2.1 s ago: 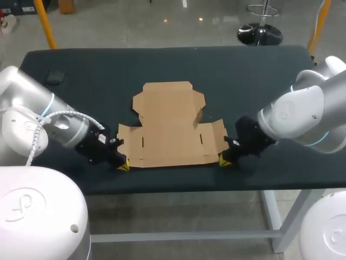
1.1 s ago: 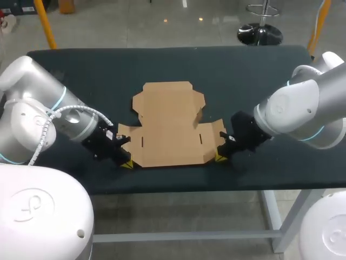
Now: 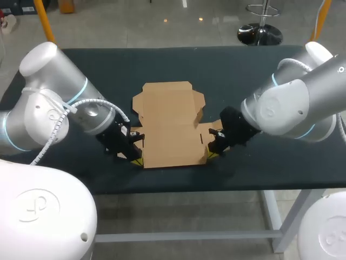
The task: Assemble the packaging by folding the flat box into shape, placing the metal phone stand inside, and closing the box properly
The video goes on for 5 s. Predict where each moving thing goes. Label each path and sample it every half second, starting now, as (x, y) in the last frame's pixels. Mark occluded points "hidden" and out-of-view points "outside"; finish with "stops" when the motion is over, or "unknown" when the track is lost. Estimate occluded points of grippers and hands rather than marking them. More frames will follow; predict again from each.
robot's left gripper: (139, 160) (144, 161) (148, 161) (151, 164) (152, 164) (146, 152) (138, 145) (129, 132) (122, 120) (122, 118) (115, 100)
robot's right gripper: (211, 154) (207, 157) (205, 158) (201, 160) (200, 160) (211, 155) (222, 142) (230, 125) (233, 118) (233, 115) (228, 102)

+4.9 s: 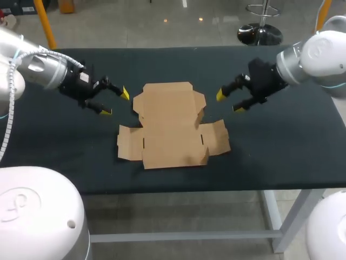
robot's left gripper: (116, 104) (112, 90) (110, 86) (111, 86) (111, 88) (109, 88) (106, 89) (102, 92) (102, 94) (108, 93) (111, 91)
robot's right gripper: (230, 104) (223, 101) (217, 102) (213, 102) (211, 102) (208, 100) (204, 98) (201, 98) (201, 96) (203, 94) (203, 92)

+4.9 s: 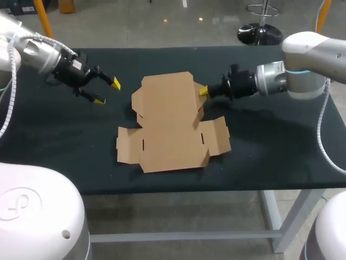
brown cardboard box: (172, 125) (172, 120) (171, 117) (169, 114) (168, 111) (167, 108) (165, 106) (165, 104) (165, 100) (166, 97) (167, 93)
robot's left gripper: (109, 93) (111, 92) (119, 86) (124, 85) (128, 84) (138, 83) (143, 82) (146, 81) (147, 81) (146, 78) (149, 70)
robot's right gripper: (204, 94) (205, 87) (203, 83) (203, 81) (203, 80) (204, 79) (203, 77) (201, 75) (201, 75) (206, 72) (221, 73)

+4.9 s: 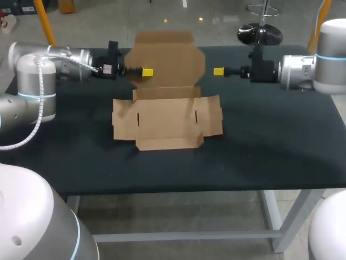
brown cardboard box: (167, 94) (169, 90) (170, 85) (172, 81) (176, 77) (178, 73) (181, 69) (182, 73) (182, 77) (182, 79) (181, 80)
robot's left gripper: (148, 72) (152, 63) (153, 61) (154, 61) (158, 55) (160, 52) (162, 50) (162, 51) (163, 58) (162, 59) (160, 60)
robot's right gripper: (218, 72) (233, 80) (242, 86) (236, 83) (232, 96) (228, 105) (229, 110) (227, 117) (224, 125) (221, 129) (218, 128)

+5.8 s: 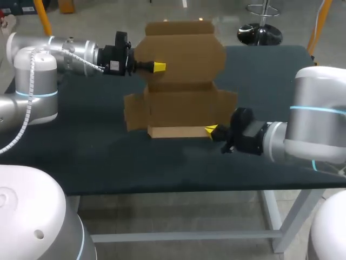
brown cardboard box: (181, 81) (181, 81) (181, 81) (181, 81) (181, 81) (181, 81) (181, 81) (181, 82) (181, 84) (181, 87) (181, 91)
robot's left gripper: (161, 66) (161, 66) (161, 66) (161, 66) (161, 66) (161, 66) (161, 66) (161, 67) (161, 70) (162, 75) (162, 83)
robot's right gripper: (211, 130) (203, 132) (192, 135) (187, 136) (185, 134) stops

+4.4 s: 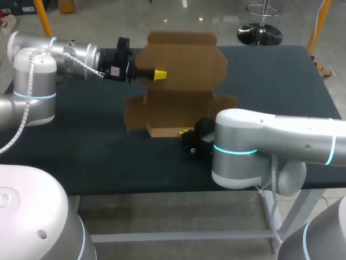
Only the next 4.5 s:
brown cardboard box: (181, 86) (181, 90) (181, 94) (182, 97) stops
robot's left gripper: (162, 74) (162, 82) (162, 88) (162, 92) stops
robot's right gripper: (184, 134) (184, 134) (184, 134) (184, 134) (184, 134) (184, 134) (184, 133) (182, 138) (191, 145) (205, 152)

